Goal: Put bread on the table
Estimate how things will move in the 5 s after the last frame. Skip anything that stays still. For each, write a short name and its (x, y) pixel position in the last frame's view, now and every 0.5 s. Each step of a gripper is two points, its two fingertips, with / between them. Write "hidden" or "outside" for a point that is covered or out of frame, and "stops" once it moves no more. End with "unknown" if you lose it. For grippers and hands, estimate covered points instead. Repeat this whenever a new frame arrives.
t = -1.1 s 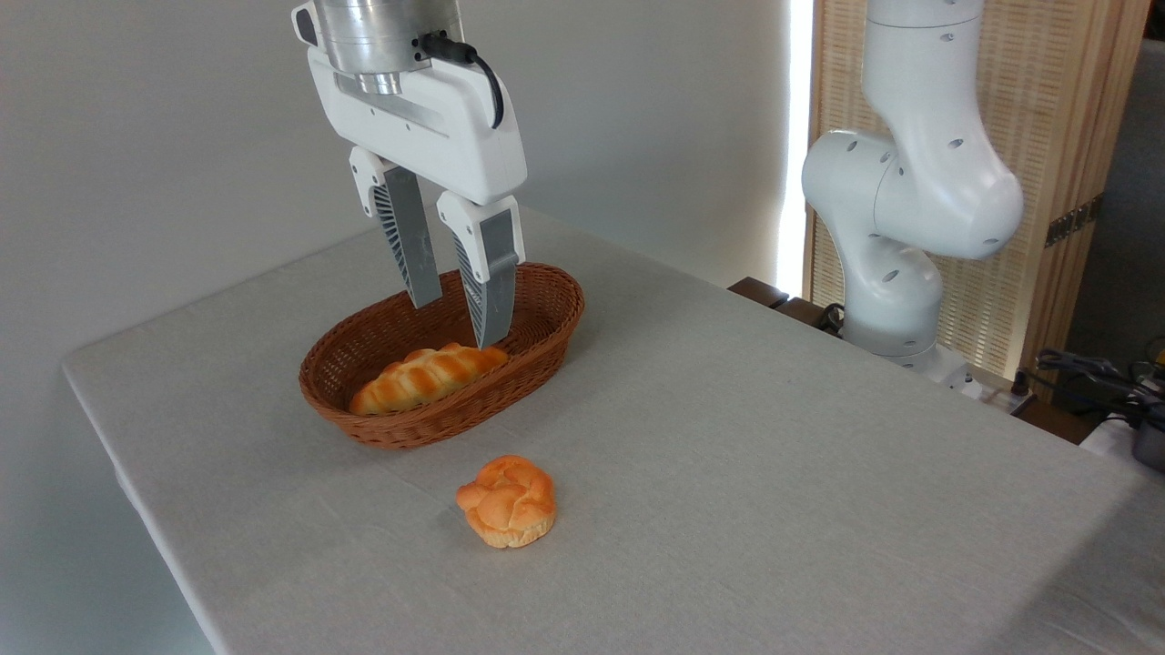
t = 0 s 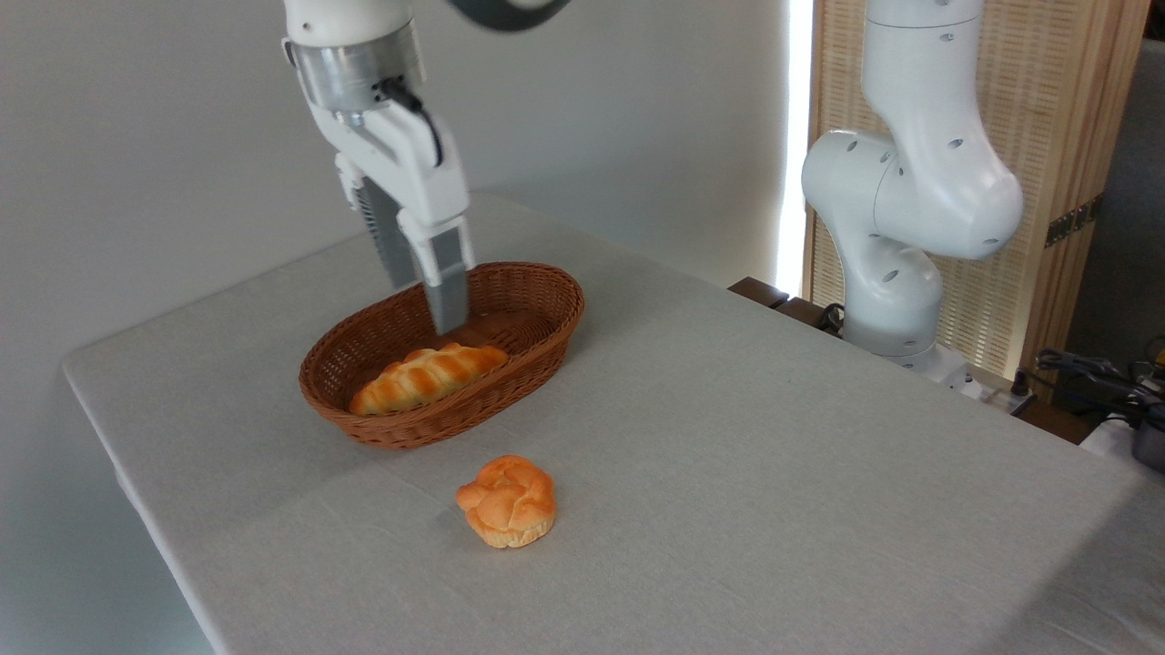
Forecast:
long golden croissant: (428, 382) (428, 382) (428, 382) (428, 382) (428, 382) (427, 382) (426, 376) (427, 346) (469, 326) (568, 348) (626, 393)
robot gripper: (404, 286)/(451, 329) (397, 317)/(438, 360) (404, 338)/(444, 380) (415, 357)/(455, 397) (419, 362)/(455, 400) (420, 364)/(454, 399) (424, 363)/(450, 388) (424, 334)/(451, 356) (465, 317)/(491, 337) (562, 341)/(588, 361) (618, 386)/(647, 408)

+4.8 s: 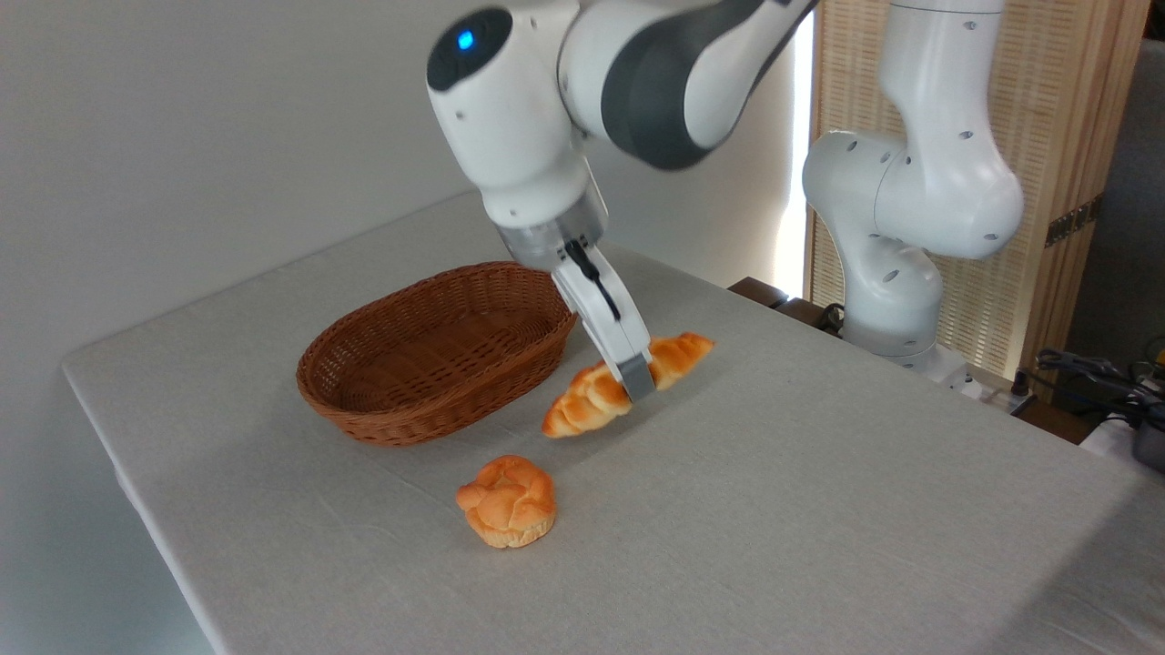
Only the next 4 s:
long golden croissant: (624, 384) (628, 408) (628, 409) (639, 426) stops
robot gripper: (615, 377)/(643, 397) (623, 400)/(653, 424) (615, 393)/(655, 426) (606, 384)/(663, 426) (542, 333)/(593, 378) (493, 296)/(541, 343) (464, 282)/(516, 329) (435, 268)/(491, 314) (446, 279)/(503, 321)

